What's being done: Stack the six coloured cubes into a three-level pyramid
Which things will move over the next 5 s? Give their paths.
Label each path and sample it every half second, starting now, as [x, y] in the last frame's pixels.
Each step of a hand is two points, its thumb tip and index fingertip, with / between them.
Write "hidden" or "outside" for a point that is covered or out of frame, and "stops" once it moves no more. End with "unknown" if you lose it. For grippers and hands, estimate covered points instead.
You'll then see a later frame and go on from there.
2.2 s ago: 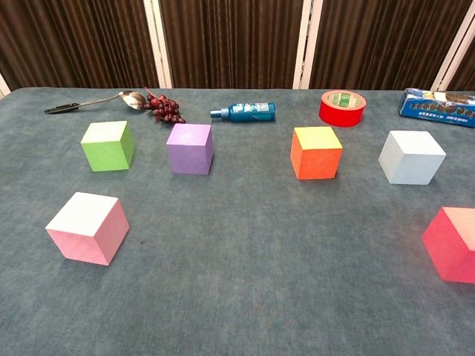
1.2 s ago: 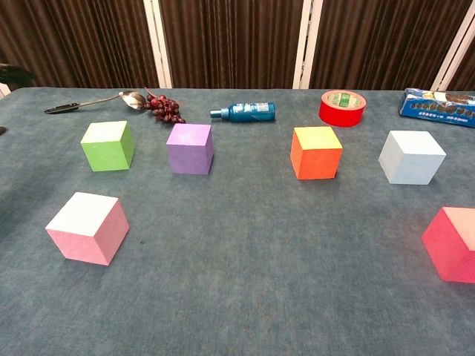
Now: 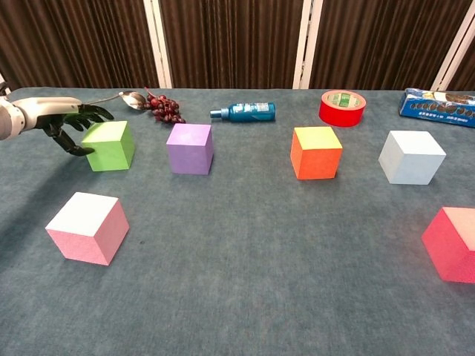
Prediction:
green cube: [108, 146] [127, 141] [148, 144] [153, 147] [154, 148] [163, 147] [173, 147] stops
purple cube: [190, 149] [190, 149] [190, 149] [192, 149] [194, 149] [202, 148] [211, 147] stops
left robot hand: [94, 150]/[114, 119] [115, 143]/[131, 118] [137, 147]/[154, 119] [143, 150]/[159, 123] [144, 152]/[161, 125] [152, 150]/[169, 123] [163, 149]/[179, 122] [165, 150]/[184, 120] [160, 152]/[181, 117] [121, 137]/[142, 94] [84, 139]/[108, 94]

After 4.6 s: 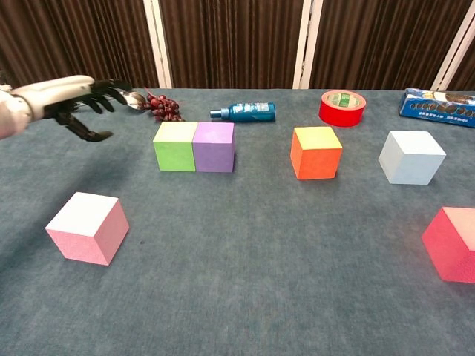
orange cube: [315, 153] [315, 153] [315, 153] [308, 150] [281, 144] [264, 143] [256, 146] [252, 147] stops
left robot hand: [112, 133]/[132, 89] [77, 141]/[102, 95] [50, 148]/[79, 102] [46, 151]/[76, 105] [38, 153]/[68, 107] [35, 154]/[65, 108] [37, 156]/[66, 110] [37, 158]/[66, 112] [37, 160]/[66, 113] stops
right robot hand: outside outside [337, 159]/[316, 118] [321, 158]/[308, 124] [290, 152]/[286, 120] [271, 152]/[270, 119] [263, 154]/[264, 122] [258, 155]/[260, 123] stops

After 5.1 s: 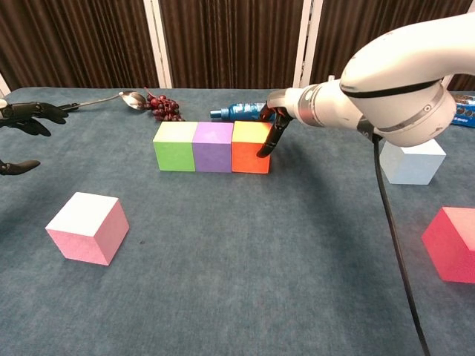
pink cube: [88, 228] [88, 228] [88, 228] [88, 228] [88, 228] [88, 228] [88, 228] [93, 226] [104, 162] [141, 101] [170, 100]
left robot hand: [40, 162]/[68, 116] [39, 163]/[68, 116] [41, 164]/[70, 117] [50, 155]/[78, 113] [52, 139]/[82, 108] [29, 178]/[74, 130] [45, 221]/[98, 165] [73, 233]/[118, 188] [91, 166]/[124, 129] [131, 100]/[155, 69] [164, 98]/[184, 70]
right robot hand: [258, 155]/[259, 122] [256, 156]/[258, 122] [254, 157]/[253, 121] [267, 146]/[263, 105] [343, 109]/[329, 57] [446, 98]/[428, 48] outside outside outside outside outside

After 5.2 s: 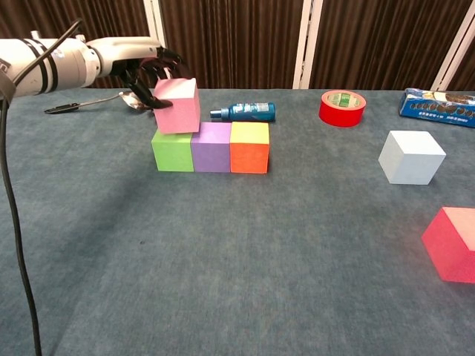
pink cube: [177, 106] [184, 112] stops
left robot hand: [172, 104]/[191, 77] [180, 111]/[200, 85] [183, 112]/[204, 87] [184, 112]/[204, 88] [183, 114]/[204, 89] [183, 114]/[204, 87] [181, 113]/[205, 83] [178, 120]/[206, 82] [162, 116]/[191, 71] [109, 103]/[133, 51] [58, 113]/[79, 57]

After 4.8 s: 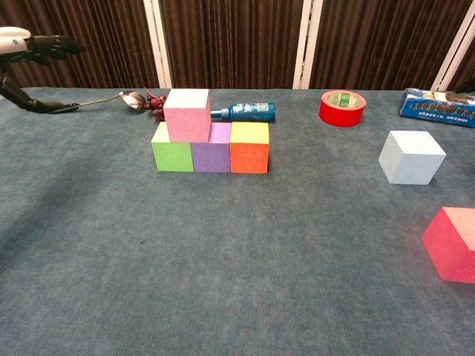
light blue cube: [411, 157] [411, 158] [374, 126] [303, 95] [254, 98] [239, 106] [235, 109] [233, 113] stops
left robot hand: [63, 106]/[83, 50] [50, 124]/[73, 68] [49, 141]/[76, 82] [49, 148]/[76, 86] [40, 144]/[64, 80] [34, 144]/[56, 80] [32, 148]/[55, 85] [32, 152]/[55, 88] [31, 155]/[55, 92] stops
right robot hand: [474, 141]/[450, 95] [438, 160]/[421, 122] [391, 134]/[377, 97] [320, 102]/[310, 65] [266, 103]/[259, 69] [249, 111]/[243, 78] [244, 114]/[239, 81] [242, 117]/[238, 85] stops

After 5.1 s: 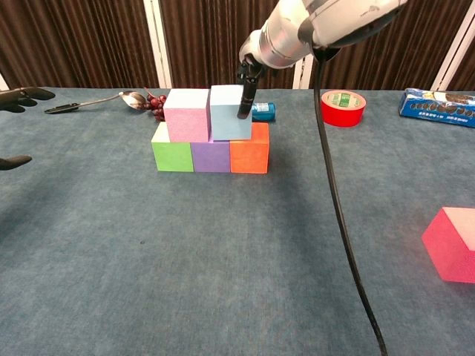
red cube: [468, 245] [468, 245] [468, 245] [468, 245] [468, 245] [468, 245] [468, 245] [468, 245] [458, 227] [379, 116] [267, 58]
left robot hand: [32, 158]/[55, 96] [32, 159]/[55, 98] [33, 161]/[56, 99] [32, 161]/[55, 100] [28, 156]/[50, 93] [18, 145]/[37, 81] [14, 142]/[32, 78] [17, 147]/[36, 83] [15, 149]/[34, 86] [14, 149]/[34, 87] [13, 156]/[35, 94]
right robot hand: [240, 117]/[237, 85] [237, 120]/[234, 87] [237, 120]/[235, 87] [239, 122]/[236, 86] [246, 117]/[242, 76] [321, 113]/[306, 65] [432, 168]/[412, 119] [474, 235]/[456, 181] [468, 238]/[441, 183] [388, 125]/[355, 73] [266, 61]/[251, 21]

